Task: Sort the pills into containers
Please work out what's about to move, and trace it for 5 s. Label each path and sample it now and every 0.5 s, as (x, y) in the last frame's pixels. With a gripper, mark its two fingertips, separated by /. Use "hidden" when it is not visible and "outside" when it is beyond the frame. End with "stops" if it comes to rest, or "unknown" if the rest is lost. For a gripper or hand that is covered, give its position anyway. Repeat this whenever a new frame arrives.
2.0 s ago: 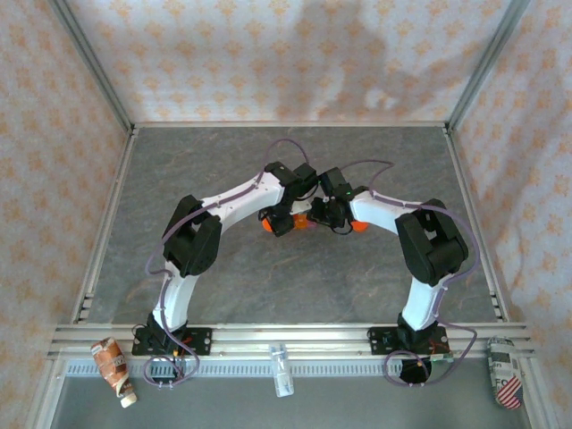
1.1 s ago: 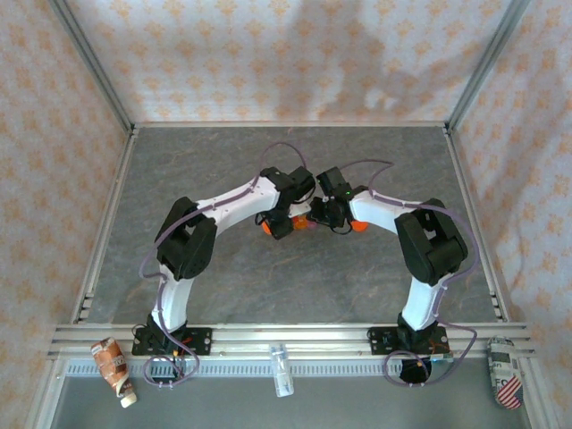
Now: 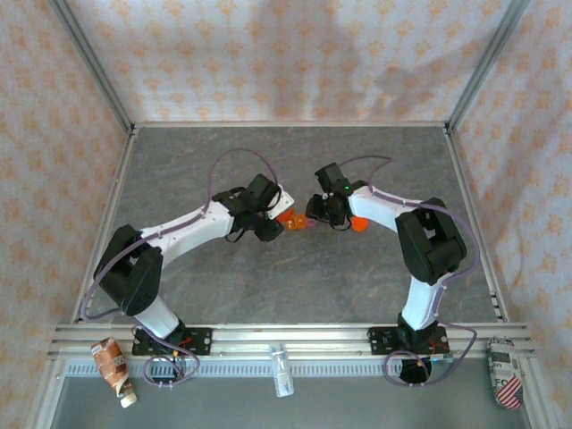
orange pill bottle: (278, 220) (282, 197) (278, 160) (284, 153) (288, 164) (289, 164) (289, 165) (289, 167) (289, 173) (290, 178) (292, 183)
orange bottle cap: (359, 223) (359, 223) (359, 223) (359, 223) (359, 223) (359, 223) (358, 223) (356, 221) (353, 196) (345, 169) (333, 162)
robot's left gripper: (265, 217)/(276, 229) (272, 200)/(284, 209) (276, 162)/(289, 171) (284, 153)/(296, 165) (288, 163)/(298, 175) (289, 164)/(299, 176) (289, 164)/(299, 176) (289, 167)/(299, 179) (288, 172)/(299, 184) (290, 176)/(300, 188) (290, 183)/(300, 195)
robot's right gripper: (311, 214)/(323, 218) (309, 198)/(327, 203) (326, 187)/(350, 195) (352, 209)/(378, 219) (349, 220)/(373, 228) (349, 222)/(369, 228) (351, 221)/(366, 225) (351, 219)/(363, 223) (348, 199)/(360, 203) (341, 161)/(353, 166) (332, 159)/(344, 162)

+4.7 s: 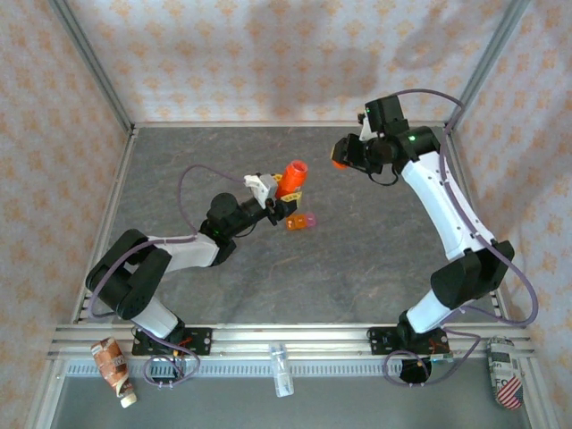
orange pill bottle: (290, 181) (293, 184) (295, 188) (298, 192) (301, 197) (302, 197) (301, 197) (301, 196) stops
orange bottle cap: (340, 161) (328, 163) (322, 169) (319, 177) (316, 184) (315, 187) (314, 186) stops
robot's left gripper: (290, 179)/(300, 191) (290, 183)/(300, 195) (292, 185)/(302, 199) (294, 190)/(303, 204) (297, 193)/(305, 207) (297, 194)/(305, 208) (297, 192)/(306, 207) (297, 192)/(306, 207) (294, 191)/(303, 205) stops
robot's right gripper: (337, 157)/(349, 161) (325, 160)/(337, 162) (319, 168)/(330, 168) (315, 177)/(325, 176) (314, 185)/(323, 185) (312, 187)/(321, 187) (309, 187)/(317, 187) (308, 186)/(317, 188) (307, 184)/(316, 187) (305, 181)/(317, 186) (303, 178)/(321, 185)

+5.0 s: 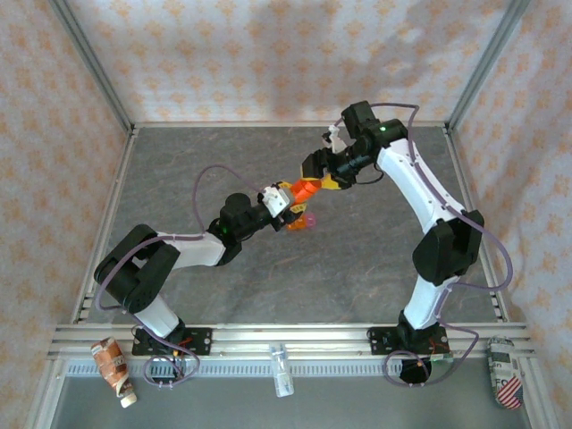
orange pill bottle: (299, 192) (301, 186) (304, 183) (305, 186) (305, 186) (304, 184) (303, 182) (304, 178) (304, 176) (305, 180) (307, 182)
orange bottle cap: (312, 182) (311, 176) (314, 172) (314, 175) (314, 175) (313, 173) (313, 172) (313, 168) (311, 166) (312, 168) (313, 170)
robot's left gripper: (294, 188)/(304, 202) (295, 183)/(305, 197) (303, 181)/(312, 196) (305, 183)/(313, 197) (305, 183)/(313, 197) (305, 183)/(313, 197) (298, 180)/(309, 193) (297, 176)/(309, 189) (299, 175)/(311, 188) (306, 178)/(313, 191) (309, 181)/(316, 194)
robot's right gripper: (303, 178)/(321, 185) (318, 162)/(339, 171) (316, 168)/(338, 168) (307, 173)/(327, 171) (309, 173)/(324, 171) (309, 172)/(320, 172) (307, 169)/(319, 173) (301, 168)/(318, 175) (314, 144)/(337, 153) (316, 164)/(339, 163) (309, 170)/(329, 168)

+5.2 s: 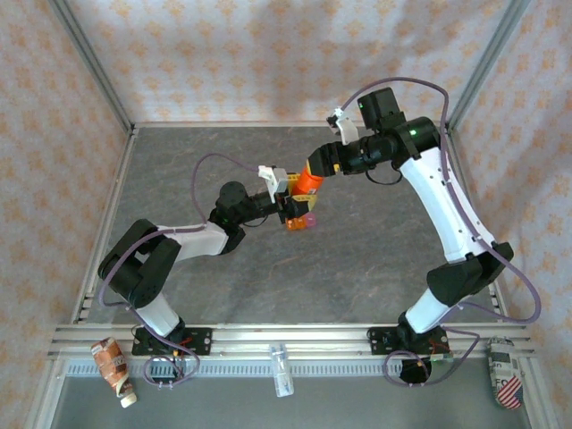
robot's left gripper: (310, 181)/(316, 195) (310, 181)/(316, 195) (301, 182)/(311, 195) (297, 178)/(309, 190) (300, 174)/(311, 187) (308, 179)/(315, 192) (309, 181)/(316, 194) (307, 181)/(315, 193) (297, 183)/(309, 194) (298, 175)/(311, 185) (303, 175)/(314, 187)
robot's right gripper: (309, 170)/(328, 168) (310, 170)/(322, 169) (305, 172)/(317, 175) (297, 168)/(315, 174) (307, 160)/(332, 165) (310, 169)/(333, 165) (306, 168)/(325, 165) (307, 167)/(319, 167) (302, 169)/(316, 174) (291, 166)/(313, 176) (312, 147)/(335, 156)

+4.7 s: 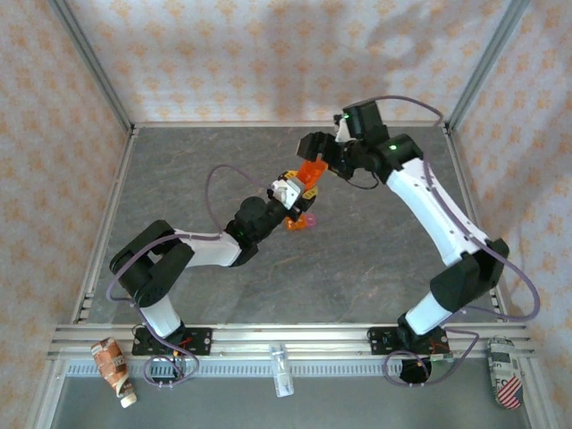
robot's left gripper: (301, 174)/(314, 185) (303, 177)/(313, 189) (308, 180)/(316, 193) (309, 180)/(317, 193) (305, 181)/(314, 192) (294, 181)/(307, 191) (296, 173)/(309, 183) (305, 179)/(313, 190) (309, 184)/(316, 195) stops
robot's right gripper: (300, 153)/(323, 165) (314, 155)/(338, 158) (304, 162)/(325, 162) (306, 167)/(320, 167) (304, 166)/(317, 169) (301, 166)/(313, 172) (304, 153)/(327, 165) (313, 155)/(337, 157) (307, 165)/(327, 164) (307, 166)/(323, 166) (308, 167)/(319, 169)

